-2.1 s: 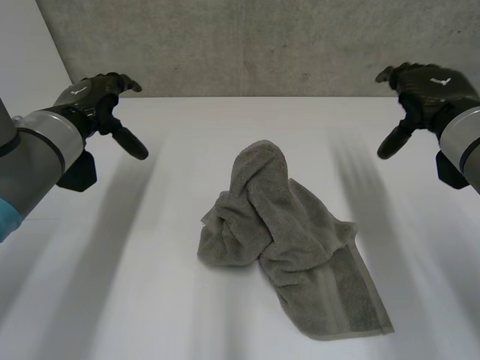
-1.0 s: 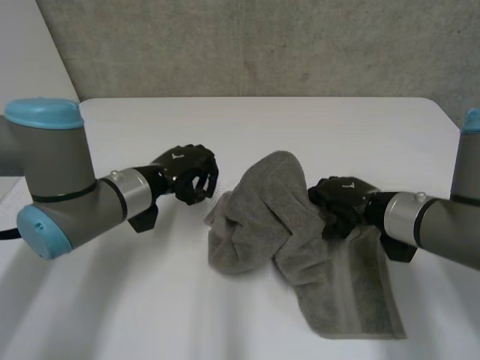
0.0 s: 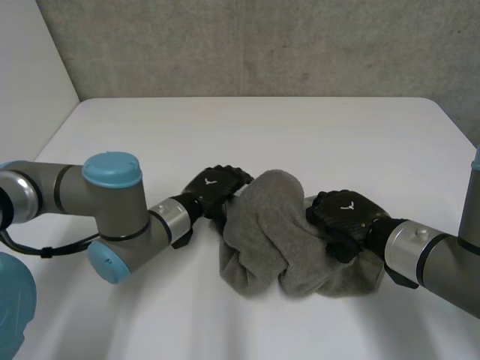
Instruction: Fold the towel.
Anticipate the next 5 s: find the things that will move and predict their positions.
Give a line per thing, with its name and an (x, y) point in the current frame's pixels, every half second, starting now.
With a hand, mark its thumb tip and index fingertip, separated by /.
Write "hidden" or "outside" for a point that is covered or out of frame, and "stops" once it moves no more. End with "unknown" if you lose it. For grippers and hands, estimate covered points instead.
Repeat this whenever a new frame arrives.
gray towel: (296, 237) (300, 238) (274, 19) (263, 227) (268, 227) (264, 227) (271, 233) (275, 235) (269, 176) (260, 101) (264, 117)
left robot hand: (226, 232)/(251, 180) (226, 220)/(239, 200) (171, 41)/(180, 11) (163, 227)/(182, 164) (187, 220)/(211, 155) (188, 292)/(224, 227) (201, 287)/(240, 227) (215, 276)/(251, 227) (190, 185)/(213, 148) (154, 75)/(163, 50) (162, 107)/(169, 79)
right robot hand: (330, 250)/(310, 219) (337, 239)/(314, 210) (367, 10)/(356, 0) (341, 242)/(299, 187) (327, 229)/(299, 169) (297, 255)/(267, 211) (336, 259)/(313, 235) (359, 256)/(339, 234) (356, 176)/(335, 147) (348, 76)/(325, 40) (348, 95)/(328, 63)

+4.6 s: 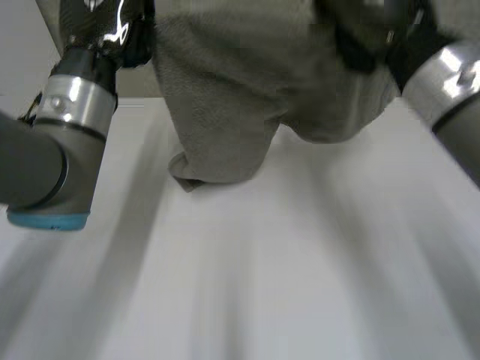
gray towel: (259, 86) (265, 124) (271, 162) (277, 200) (280, 194) (281, 193) (279, 165) (261, 145) (248, 196) (247, 196) (248, 192)
left robot hand: (147, 52)/(153, 30) (166, 120)/(172, 91) (186, 188)/(192, 151) (205, 256)/(211, 212) (192, 235)/(199, 204) (177, 217)/(184, 196) (150, 154)/(157, 132) (147, 135)/(154, 114) (153, 224)/(163, 193) (146, 220)/(157, 173) (137, 191)/(142, 136)
right robot hand: (347, 56)/(323, 19) (349, 104)/(330, 74) (351, 153)/(336, 129) (353, 201)/(343, 184) (355, 193)/(346, 177) (355, 192)/(345, 176) (354, 153)/(338, 133) (340, 136)/(321, 112) (321, 228)/(301, 204) (320, 228)/(305, 207) (318, 229)/(303, 209)

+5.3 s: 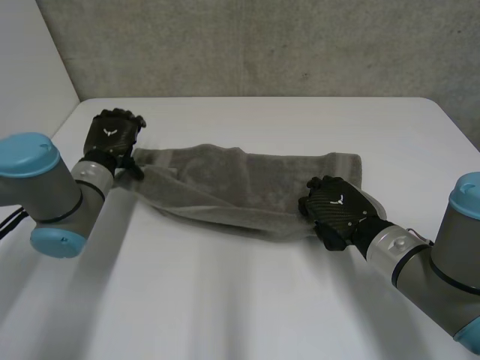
gray towel: (250, 191) (251, 193) (255, 193) (259, 193) (262, 193) (255, 197) (244, 203) (245, 207) (251, 211) (253, 213) (249, 211)
left robot hand: (141, 177)/(144, 124) (136, 220)/(148, 167) (132, 221)/(147, 170) (133, 218)/(148, 172) (147, 195)/(156, 170) (135, 201)/(141, 185) (112, 222)/(120, 208) (108, 231)/(117, 218) (110, 235)/(119, 223) (111, 237)/(120, 226) (104, 238)/(112, 227)
right robot hand: (317, 229)/(302, 209) (319, 231)/(304, 211) (318, 233)/(302, 214) (317, 234)/(301, 216) (317, 236)/(301, 217) (331, 240)/(315, 220) (352, 243)/(335, 223) (367, 237)/(345, 211) (379, 228)/(353, 193) (375, 229)/(350, 200) (387, 223)/(370, 207)

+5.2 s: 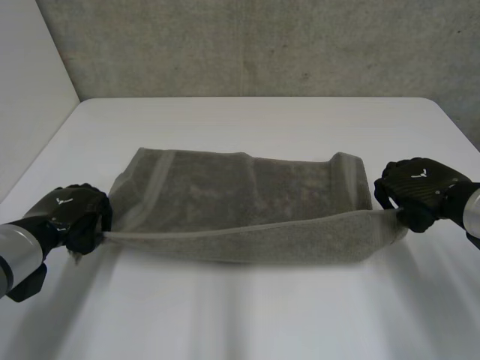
gray towel: (245, 209) (248, 209) (250, 209) (253, 207) (256, 201) (260, 195) (258, 199) (257, 202) (257, 202) (268, 202) (298, 209)
left robot hand: (99, 238)/(107, 227) (102, 237)/(111, 224) (105, 235)/(115, 221) (114, 224)/(124, 210) (132, 200)/(140, 186) (149, 177)/(157, 162) (154, 173)/(170, 128) (155, 190)/(168, 126) (156, 212)/(160, 143) (156, 215)/(160, 146) (153, 216)/(157, 146)
right robot hand: (400, 217)/(385, 205) (416, 201)/(402, 192) (431, 186)/(419, 178) (431, 174)/(419, 164) (405, 166)/(393, 152) (380, 158)/(367, 139) (382, 149)/(364, 102) (391, 181)/(371, 134) (398, 225)/(381, 200) (412, 206)/(401, 192) (420, 177)/(405, 159)

